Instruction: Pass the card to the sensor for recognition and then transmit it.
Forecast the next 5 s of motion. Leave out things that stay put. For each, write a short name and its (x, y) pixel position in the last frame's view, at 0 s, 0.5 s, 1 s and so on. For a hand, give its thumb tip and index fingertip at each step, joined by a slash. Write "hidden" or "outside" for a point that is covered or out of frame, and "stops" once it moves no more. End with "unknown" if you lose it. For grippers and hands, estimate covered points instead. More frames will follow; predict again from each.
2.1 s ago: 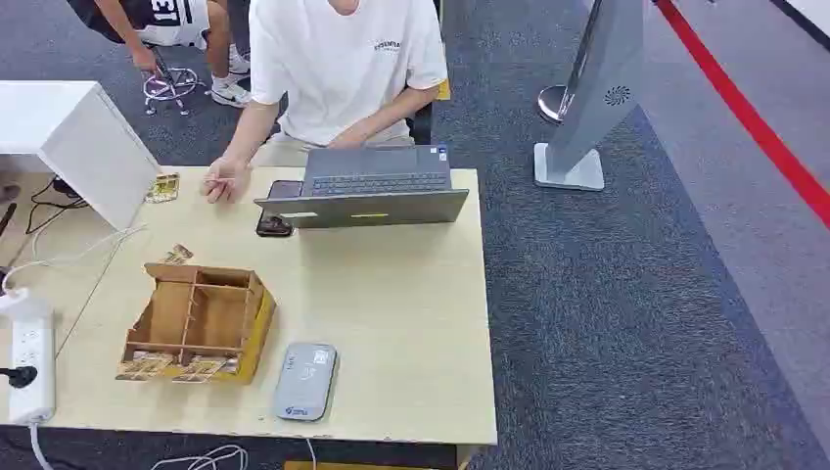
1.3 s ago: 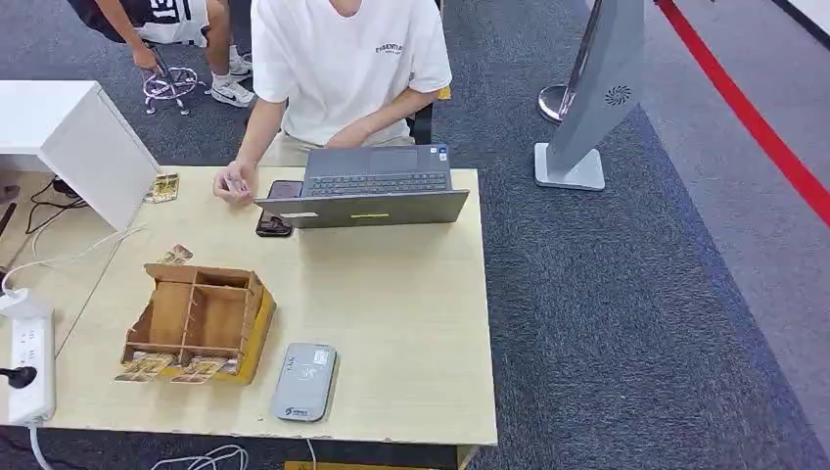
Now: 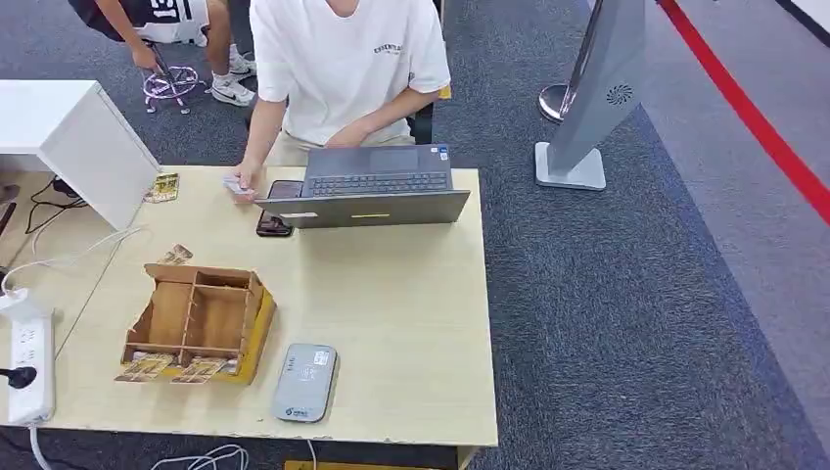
white ID card: (237, 187) (250, 179) (245, 181) (243, 185) (242, 190) (236, 193) (222, 196) (196, 201) (127, 212) (100, 210) (93, 189)
robot hand: outside outside outside outside outside outside outside outside (74, 286)/(5, 275) (86, 261)/(8, 235) (78, 221)/(35, 202)
human hand on the left: (244, 183)/(231, 184) (255, 175)/(237, 178) (250, 176)/(233, 181) (249, 180)/(232, 182) (249, 184)/(231, 183) (244, 186)/(226, 182) (230, 183)/(213, 180) (202, 182)/(191, 182) (130, 190)/(139, 202) (116, 191)/(119, 206) (134, 167)/(134, 180)

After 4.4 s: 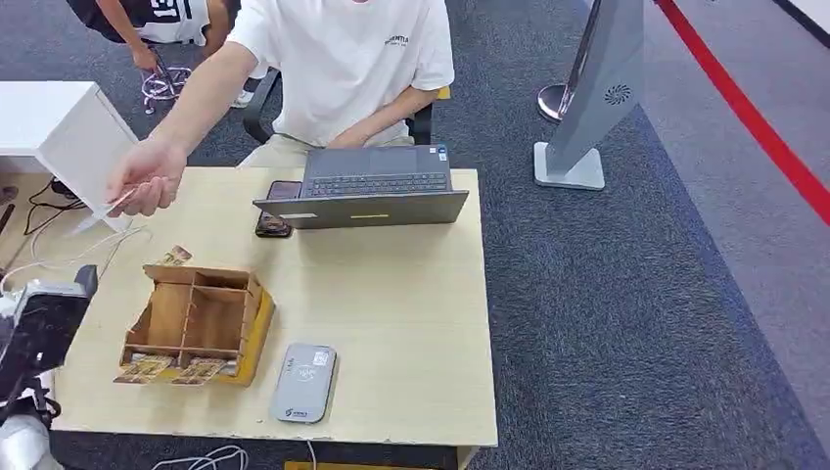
white ID card: (101, 214) (95, 193) (88, 172) (87, 166) (110, 186) (191, 260) (219, 296) (242, 327) (263, 356) (281, 397) (285, 399)
robot hand: (88, 269)/(3, 241) (80, 229)/(30, 208) (71, 190)/(57, 175) (70, 176)/(70, 164) (95, 195)/(95, 183) (179, 271)/(182, 259) (208, 304)/(208, 294) (231, 333)/(228, 323) (254, 362)/(252, 351) (272, 401)/(272, 389) (278, 409)/(278, 396)
human hand on the left: (113, 196)/(115, 212) (130, 172)/(131, 185) (147, 147)/(147, 159) (248, 173)/(244, 186) (256, 180)/(256, 194) (256, 182)/(257, 196) (254, 183)/(255, 197) (253, 183)/(255, 196) (254, 182)/(254, 197) (255, 180)/(258, 196) (261, 179)/(265, 193)

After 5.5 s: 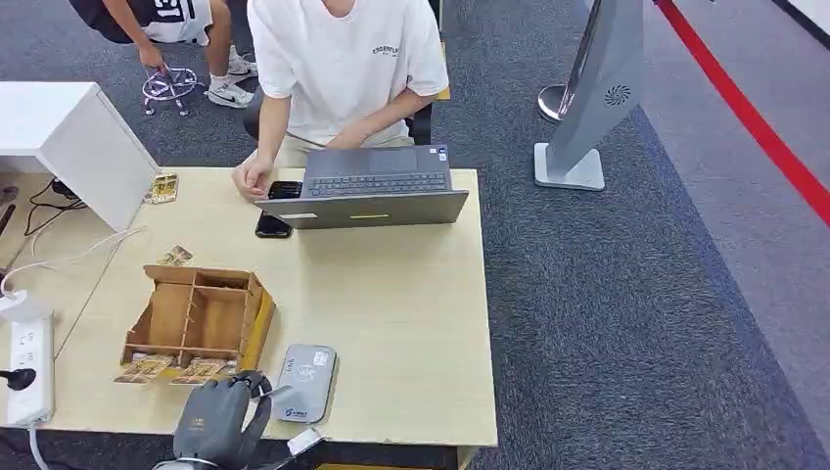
white ID card: (275, 395) (199, 291) (183, 232) (207, 204) (231, 175) (229, 187) (227, 200) (226, 212) stops
robot hand: (266, 400)/(266, 387) (207, 294)/(208, 282) (172, 240)/(161, 207) (155, 221)/(121, 151) (137, 201)/(82, 95) (168, 279)/(127, 181) (199, 356)/(172, 267) (230, 434)/(218, 353) (201, 450)/(206, 370) (175, 452)/(179, 374) (185, 438)/(187, 359)
human hand on the left: (250, 180)/(257, 195) (245, 179)/(250, 194) (237, 175)/(240, 190) (227, 171)/(229, 185) (217, 166)/(217, 180) (232, 169)/(236, 183) (247, 171)/(255, 186) (262, 174)/(275, 188) (253, 177)/(269, 190) stops

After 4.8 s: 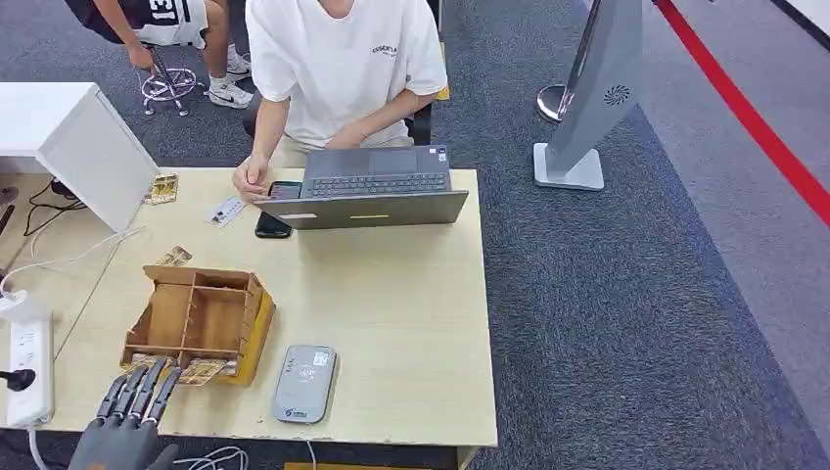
robot hand: (174, 448)/(178, 369) (201, 422)/(202, 345) (228, 396)/(226, 320) (234, 390)/(231, 315) (235, 389)/(232, 314) (227, 393)/(223, 317) (202, 400)/(197, 323) (183, 409)/(175, 331) (180, 413)/(171, 335) (184, 408)/(175, 331) (188, 402)/(179, 328)

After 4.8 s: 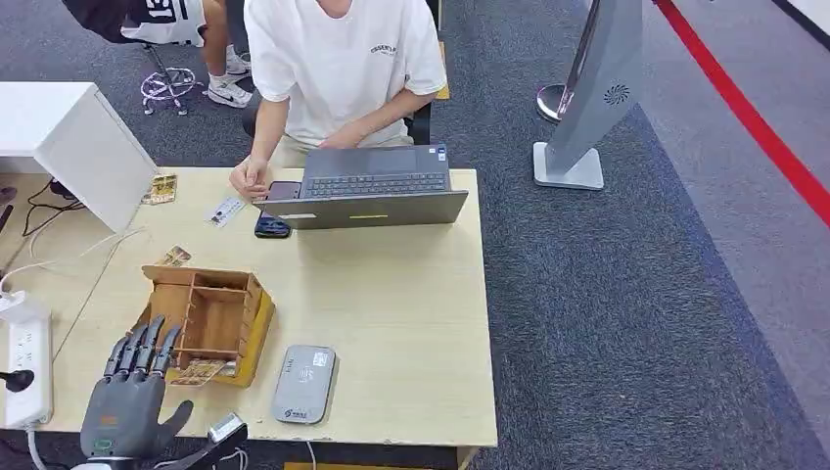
yellow printed card: (200, 370) (200, 370) (200, 370) (199, 370) (198, 371) (198, 371) (196, 369) (191, 359) (186, 349) (165, 294) (132, 208)
robot hand: (188, 404)/(178, 327) (188, 398)/(180, 330) (188, 393)/(183, 334) (188, 386)/(186, 342) (188, 378)/(191, 365) (188, 378)/(190, 365) (185, 376)/(188, 364) (178, 368)/(180, 355) (171, 359)/(173, 346) (153, 302)/(154, 290) (126, 213)/(128, 201)
human hand on the left: (250, 180)/(263, 193) (252, 180)/(264, 193) (253, 180)/(265, 193) (254, 179)/(266, 194) (254, 180)/(265, 196) (255, 180)/(266, 194) (251, 182)/(264, 196) (231, 197)/(241, 213) (210, 211)/(219, 231) (182, 198)/(191, 230) (149, 167)/(159, 217)

